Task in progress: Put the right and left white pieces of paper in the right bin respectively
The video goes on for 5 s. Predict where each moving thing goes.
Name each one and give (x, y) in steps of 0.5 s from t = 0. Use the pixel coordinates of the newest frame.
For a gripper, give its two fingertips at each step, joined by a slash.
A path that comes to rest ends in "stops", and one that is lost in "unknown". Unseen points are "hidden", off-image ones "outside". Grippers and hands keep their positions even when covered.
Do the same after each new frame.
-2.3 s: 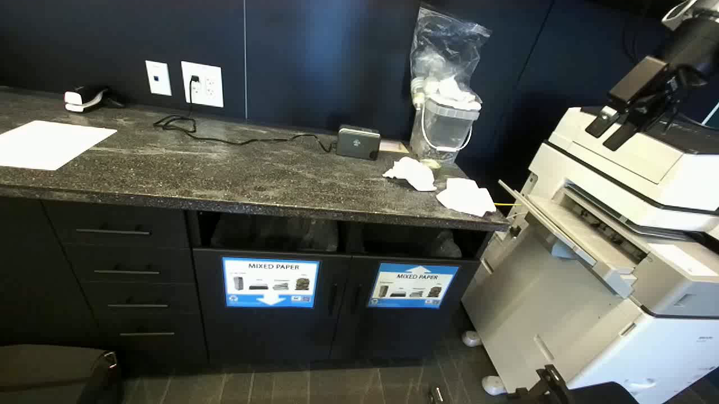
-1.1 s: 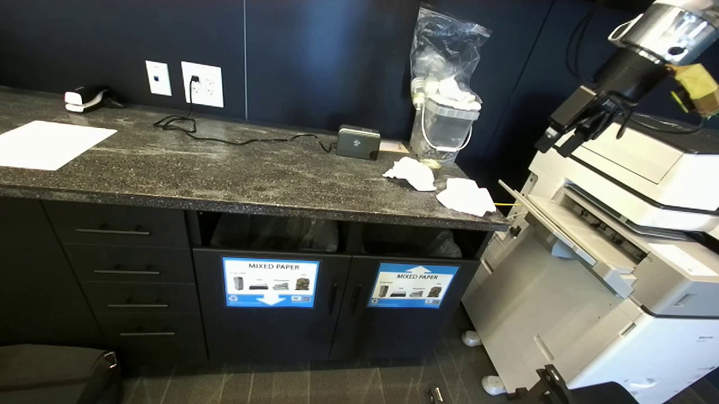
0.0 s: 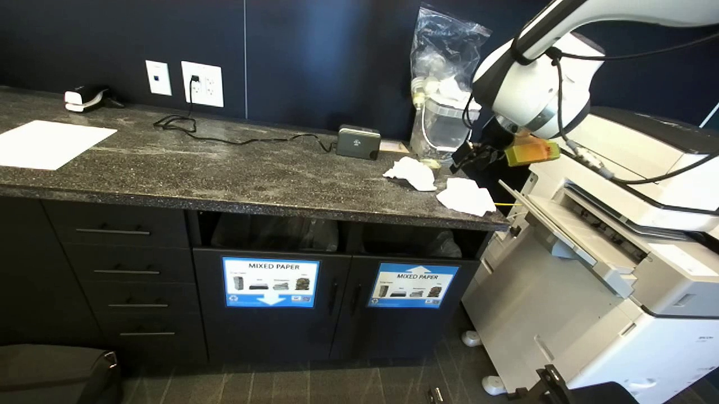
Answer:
crumpled white paper: (466, 198) (466, 198) (466, 198) (467, 198) (473, 201) (476, 201) (478, 201) (480, 201) (483, 211) (487, 226) (489, 260)
gripper: (478, 167)/(454, 171) (475, 173)/(452, 176) (476, 177)/(455, 182) (478, 183)/(456, 188) (479, 194)/(458, 196) (478, 197)/(459, 199) (472, 198)/(465, 199) (471, 201)/(468, 201) (473, 207)/(469, 207) (479, 226)/(475, 226) (479, 260)/(475, 260)

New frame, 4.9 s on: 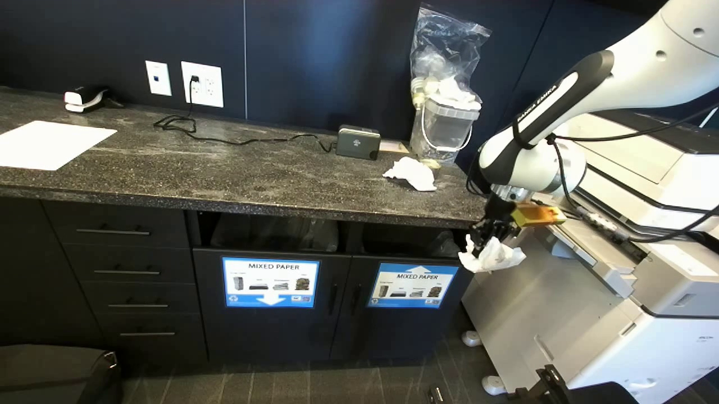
crumpled white paper: (490, 255) (474, 281) (455, 290) (445, 295) (439, 300) (430, 299) (424, 275) (418, 258) (415, 256) (412, 254) (404, 242)
gripper: (480, 255)/(476, 256) (465, 286)/(461, 287) (443, 285)/(439, 286) (433, 292)/(429, 294) (430, 295)/(426, 297) (420, 295)/(416, 297) (410, 269)/(406, 270) (412, 250)/(408, 250) (412, 249)/(408, 249) (408, 247)/(404, 247) (403, 228)/(399, 227)

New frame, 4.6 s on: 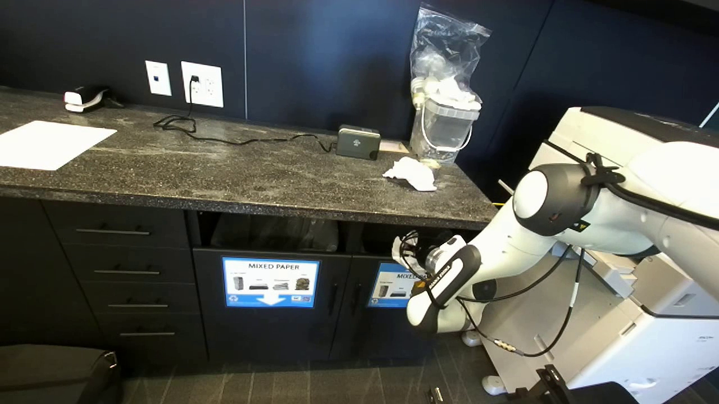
crumpled white paper: (411, 252) (403, 240) (402, 239) (402, 239) (397, 239) (390, 239) (385, 239) hidden hidden hidden hidden
gripper: (407, 244)/(404, 244) (401, 226)/(398, 226) (401, 226)/(397, 226) (400, 229)/(398, 229) (396, 229)/(393, 229) (386, 228)/(383, 228) (393, 227)/(381, 226) (403, 229)/(379, 229) (409, 234)/(385, 236) (412, 234)/(389, 237) (415, 235)/(391, 239)

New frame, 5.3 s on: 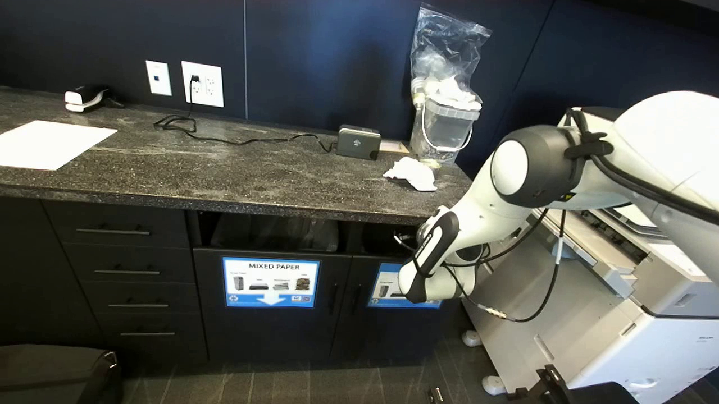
gripper: (418, 230)/(394, 234) (422, 241)/(399, 248) (424, 236)/(403, 248) (428, 206)/(412, 219) (422, 166)/(401, 177) (414, 150)/(392, 160) (412, 148)/(392, 160) (416, 156)/(399, 171) (418, 162)/(402, 179) (417, 169)/(407, 180) (414, 177)/(413, 179)

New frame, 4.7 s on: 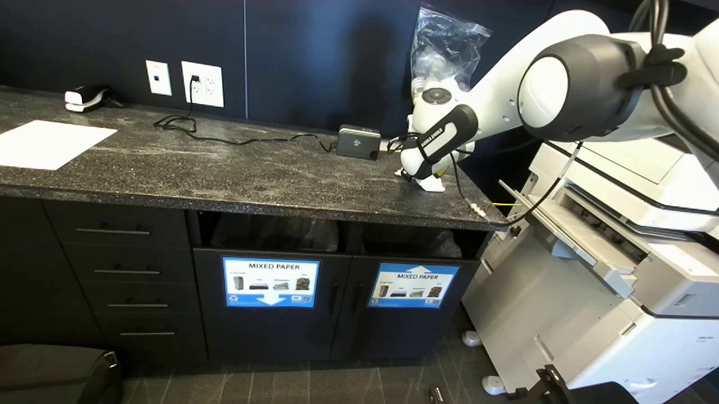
crumpled white paper: (421, 177) (423, 180) (433, 191) (441, 200) (444, 204) (449, 213) (457, 227) (458, 241) (451, 253) (445, 266) (433, 274)
gripper: (416, 172)/(409, 180) (415, 181)/(414, 181) (421, 193)/(421, 193) (433, 204)/(432, 205) (431, 204)/(430, 205) (436, 214)/(435, 214) (445, 223)/(445, 223) (445, 236)/(444, 236) (435, 245)/(433, 246) (433, 257)/(432, 257) (417, 271)/(416, 272)

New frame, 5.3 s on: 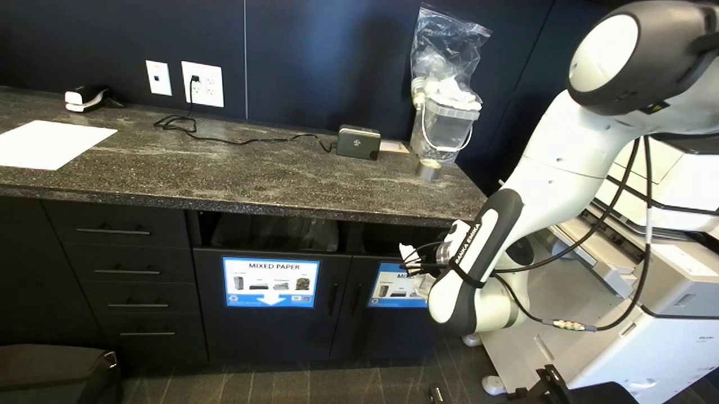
crumpled white paper: (421, 274) (414, 258) (410, 253) (406, 249) (402, 246) (402, 246) (386, 246) hidden hidden hidden hidden
gripper: (408, 269)/(407, 269) (403, 254)/(402, 254) (403, 243)/(402, 243) (398, 235)/(397, 235) (399, 223)/(398, 223) (399, 224)/(398, 224) (404, 227)/(391, 227) (408, 243)/(384, 245) (408, 243)/(385, 247) (411, 234)/(388, 239) (426, 243)/(403, 252)

